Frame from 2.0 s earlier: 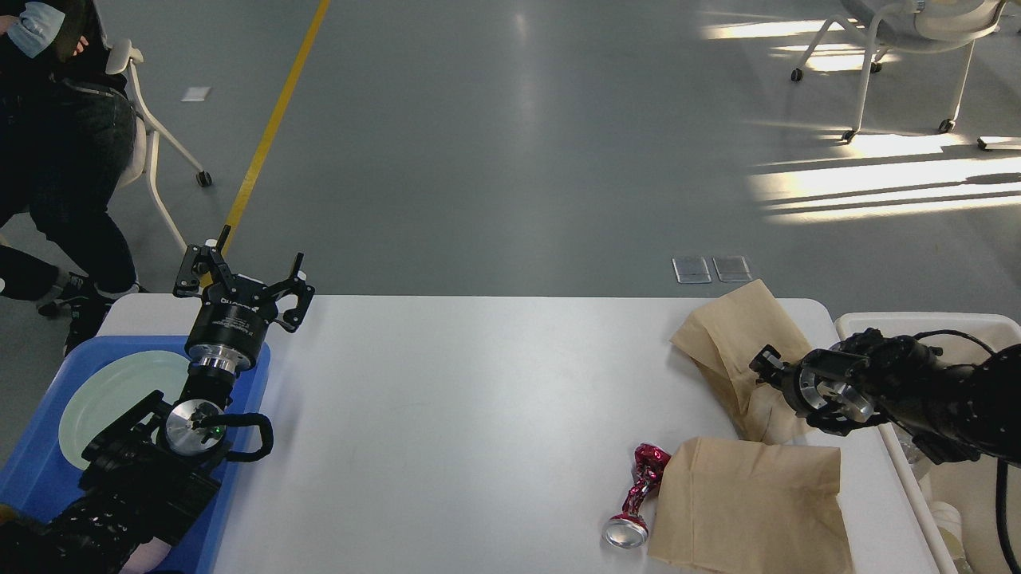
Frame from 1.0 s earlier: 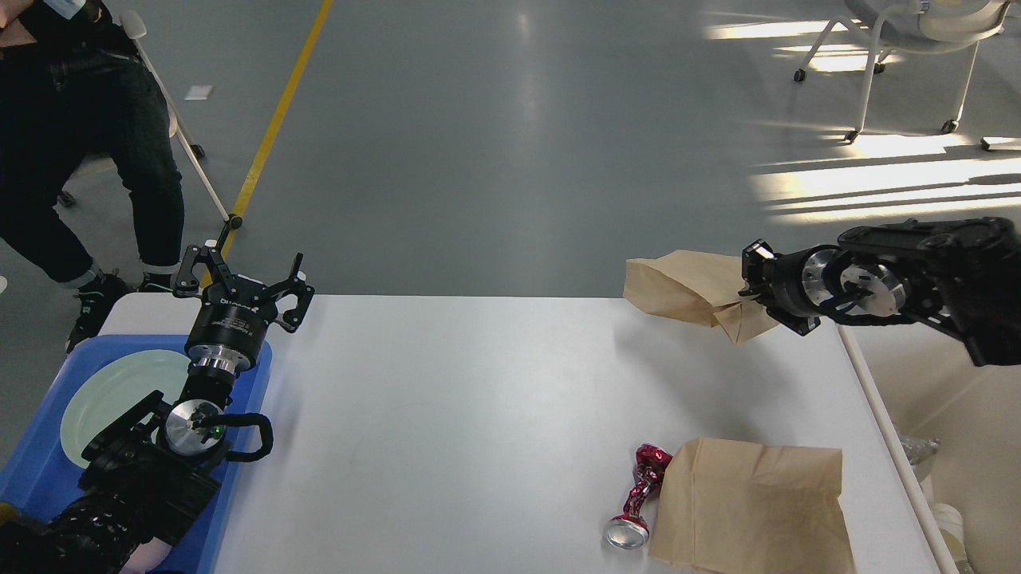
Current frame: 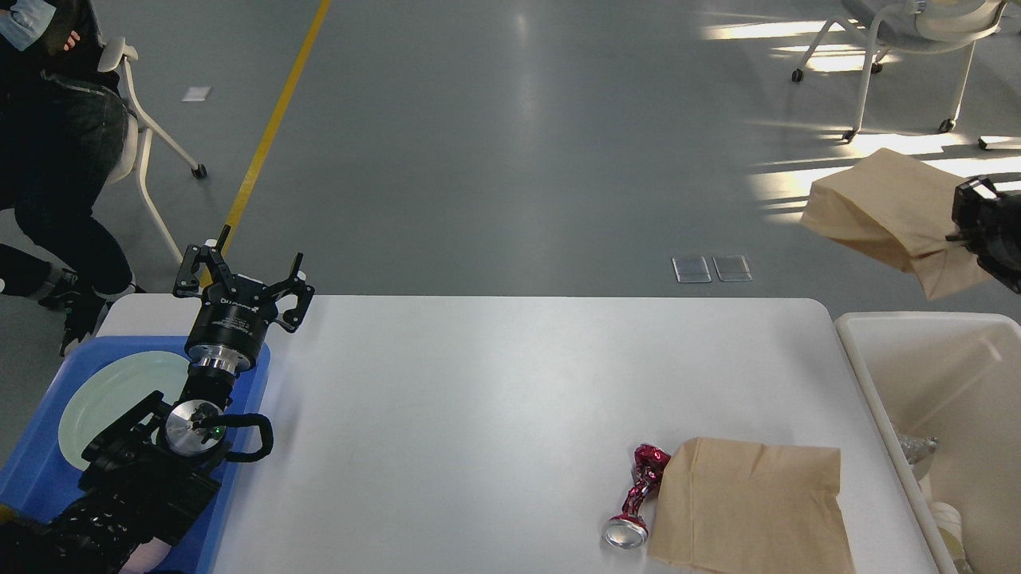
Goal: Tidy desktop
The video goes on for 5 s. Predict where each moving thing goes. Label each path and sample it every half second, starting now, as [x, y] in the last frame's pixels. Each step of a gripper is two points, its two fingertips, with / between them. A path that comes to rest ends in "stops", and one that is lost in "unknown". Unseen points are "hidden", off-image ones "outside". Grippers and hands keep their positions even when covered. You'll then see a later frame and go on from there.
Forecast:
crumpled brown paper bag: [897, 218] [920, 321] [944, 424] [965, 505] stops
flat brown paper bag: [751, 507] [751, 507] [751, 507] [751, 507] [751, 507] [751, 507] [751, 508] [751, 511] [759, 512] [755, 434] [757, 284]
robot's right gripper: [934, 221]/[934, 221] outside [979, 377]/outside [810, 254]/[871, 292] [664, 280]/[743, 304] [703, 360]/[776, 389] [738, 388]/[792, 443] [742, 417]/[781, 481] [772, 464]/[774, 467] [776, 415]/[776, 415] [779, 252]/[779, 252]

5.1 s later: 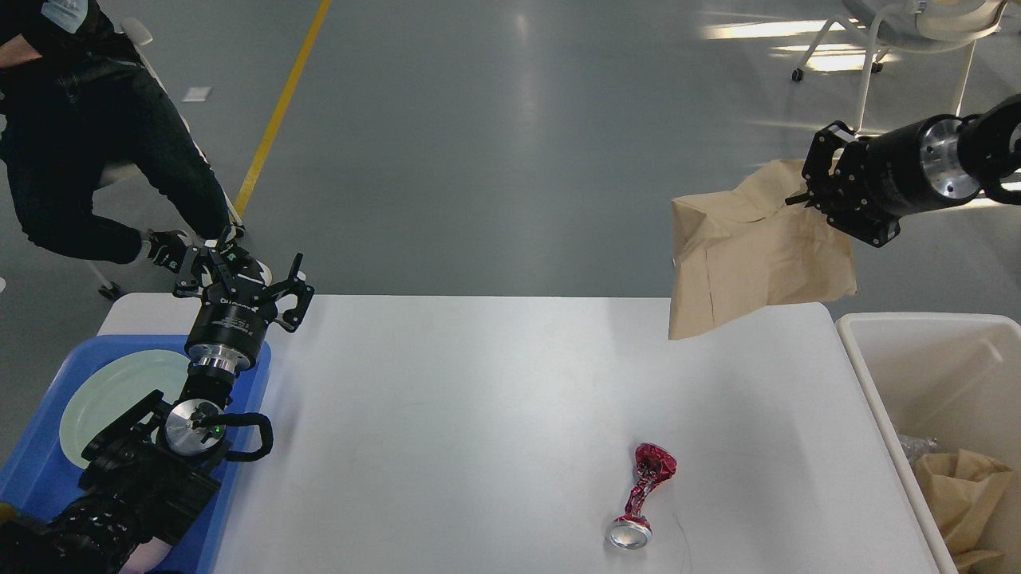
flat brown paper bag: [758, 250] [842, 223] [944, 327] [965, 409] [950, 416] stops
robot's right gripper: [783, 216]/[783, 216] [878, 181]/[878, 181] outside outside [890, 244]/[939, 297] [707, 220]/[779, 264] [622, 321]/[693, 360] [626, 411]/[685, 451] [620, 454]/[675, 494] [618, 471]/[668, 505] [635, 501]/[635, 501]

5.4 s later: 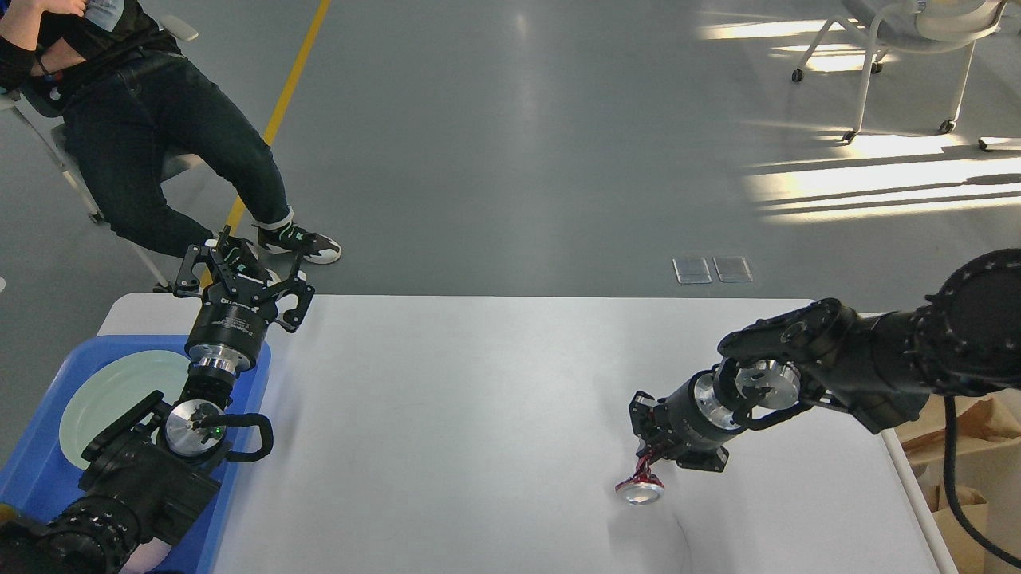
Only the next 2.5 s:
crushed red can: [644, 470] [723, 357] [814, 263] [901, 325] [926, 416] [933, 442]
robot's right gripper: [639, 463]/[639, 463] [682, 246]/[682, 246] [790, 201]/[790, 201] [1013, 324]/[1019, 333] outside [954, 256]/[923, 315]

